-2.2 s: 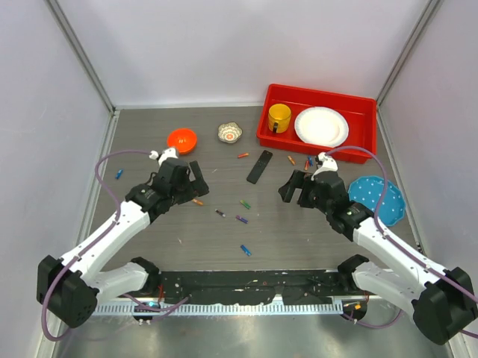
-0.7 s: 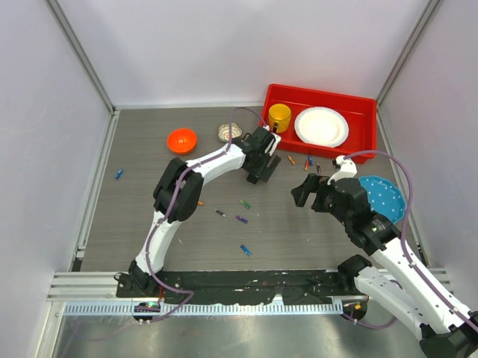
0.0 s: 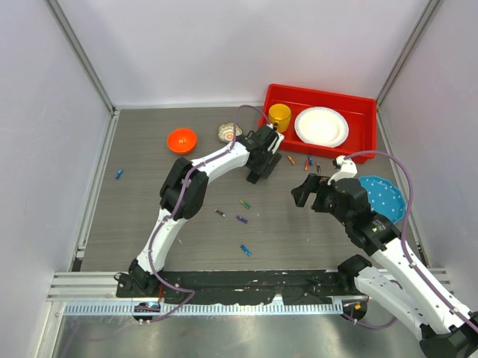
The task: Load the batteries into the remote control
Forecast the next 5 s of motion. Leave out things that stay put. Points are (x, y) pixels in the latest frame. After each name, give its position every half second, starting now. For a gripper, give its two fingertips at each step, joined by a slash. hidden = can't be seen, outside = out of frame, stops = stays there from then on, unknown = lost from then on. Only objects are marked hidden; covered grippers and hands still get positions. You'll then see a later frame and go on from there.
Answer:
black remote control: (259, 166) (255, 170) (249, 168) (237, 164) (234, 172) (239, 174) (241, 173) (241, 173) (247, 174) (256, 176) (265, 182)
robot's left gripper: (251, 167)/(265, 176) (256, 171)/(261, 174) (247, 170)/(253, 172) (234, 180)/(239, 180) (237, 179)/(238, 179) (243, 181)/(243, 180) (244, 182)/(244, 181) (244, 182)/(244, 181) (244, 183)/(244, 181) (236, 161)/(243, 159) (244, 184)/(259, 182)
robot's right gripper: (293, 191)/(318, 193) (294, 191)/(318, 194) (296, 188)/(321, 190) (275, 193)/(292, 193) (260, 196)/(268, 196) (248, 200)/(256, 198) (240, 194)/(247, 192) (239, 193)/(243, 192) (241, 197)/(244, 196) (256, 199)/(265, 194) (266, 203)/(277, 197)

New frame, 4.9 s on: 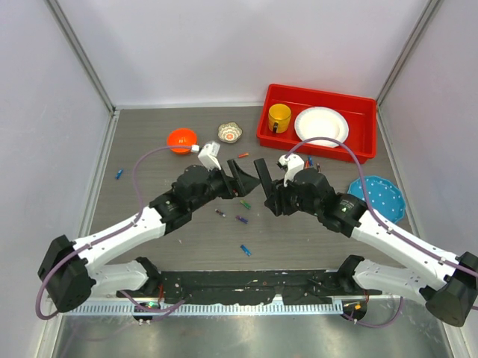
black remote control: (265, 182) (264, 183) (265, 183) (266, 183) (251, 187) (232, 183) stops
black battery cover: hidden hidden hidden hidden (254, 204) (241, 197) stops
robot's left gripper: (243, 181)/(258, 179) (255, 184)/(269, 183) (264, 181)/(271, 180) (269, 179)/(272, 178) (255, 183)/(257, 182) (232, 176)/(234, 175) (234, 174)/(236, 174) stops
robot's right gripper: (266, 203)/(277, 198) (265, 203)/(276, 198) (265, 204)/(275, 199) (265, 204)/(275, 199) (262, 201)/(283, 192) (254, 200)/(271, 198) (247, 193)/(256, 197) (242, 190)/(249, 195) (240, 189)/(246, 194) stops

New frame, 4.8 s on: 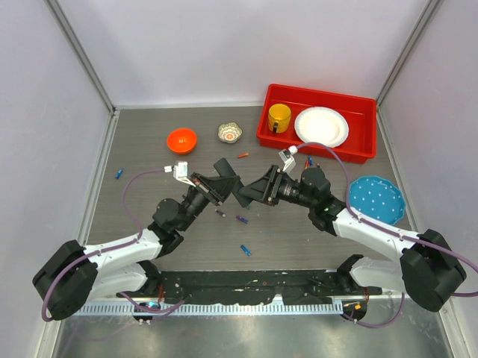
black remote control: (233, 182) (233, 182) (233, 183) (233, 183) (235, 183) (241, 188) (249, 192) stops
black battery cover: (243, 196) (243, 196) (243, 198) (244, 198) (245, 198) (250, 202) (257, 207) hidden hidden hidden hidden
robot's left gripper: (236, 175)/(238, 176) (236, 175)/(238, 175) (236, 175)/(238, 175) (236, 174)/(238, 174) (238, 175)/(239, 175) (242, 180)/(243, 179) (253, 187)/(254, 185) stops
robot's right gripper: (240, 191)/(244, 194) (240, 191)/(244, 194) (240, 192)/(244, 194) (239, 192)/(246, 196) (239, 186)/(249, 190) (268, 190)/(291, 186) (256, 205)/(279, 194) (251, 214)/(272, 203) (253, 213)/(271, 203) (254, 213)/(269, 204) (256, 212)/(267, 205)

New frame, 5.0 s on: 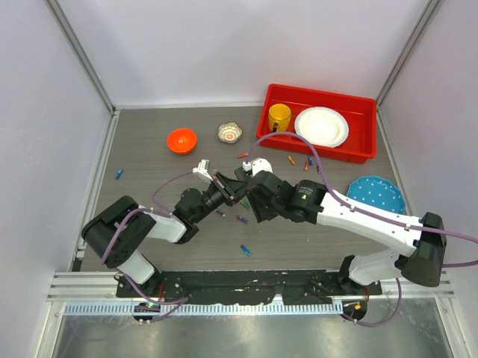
black remote control: (248, 191) (249, 190) (238, 187) (229, 190) (223, 199) (220, 202) (218, 207) (216, 213) stops
robot's left gripper: (254, 184)/(255, 183) (254, 183)/(255, 182) (246, 181)/(247, 179) (234, 182)/(234, 181) (228, 193)/(228, 192) (223, 193)/(224, 193) (221, 202)/(221, 202) (221, 206)/(221, 206) stops
robot's right gripper: (256, 212)/(267, 205) (257, 211)/(268, 205) (269, 199)/(281, 195) (291, 205)/(302, 204) (288, 209)/(300, 208) (275, 200)/(295, 197) (259, 198)/(280, 193) (254, 198)/(270, 193) (240, 202)/(254, 196) (245, 206)/(253, 201) (249, 202)/(250, 201)

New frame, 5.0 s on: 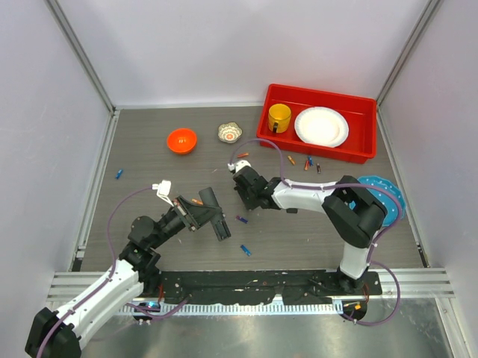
robot's left gripper: (220, 207)/(220, 207) (219, 205)/(219, 205) (212, 201)/(212, 201) (210, 201)/(211, 201) (210, 202)/(211, 202) (215, 206)/(215, 206) (222, 211)/(223, 211) stops
robot's right gripper: (249, 202)/(250, 201) (269, 182)/(270, 182) (266, 189)/(267, 190) (262, 188)/(264, 192) (260, 185)/(265, 194) (261, 182)/(280, 184) (256, 199)/(276, 190) (254, 197)/(272, 187) (255, 194)/(271, 186) stops

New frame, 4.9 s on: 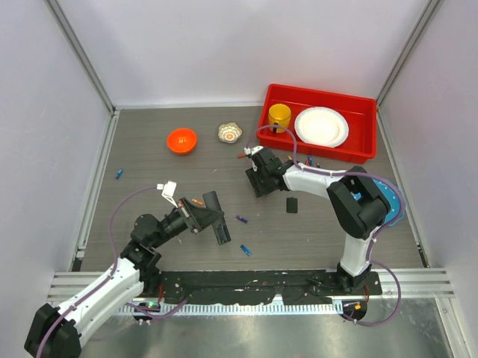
robot's right gripper: (258, 192)/(268, 187) (266, 190)/(278, 187) (271, 188)/(281, 195) (269, 188)/(277, 197) (270, 188)/(278, 197) (268, 188)/(280, 198) (272, 184)/(286, 183) (269, 190)/(279, 187) (271, 191)/(277, 189) stops

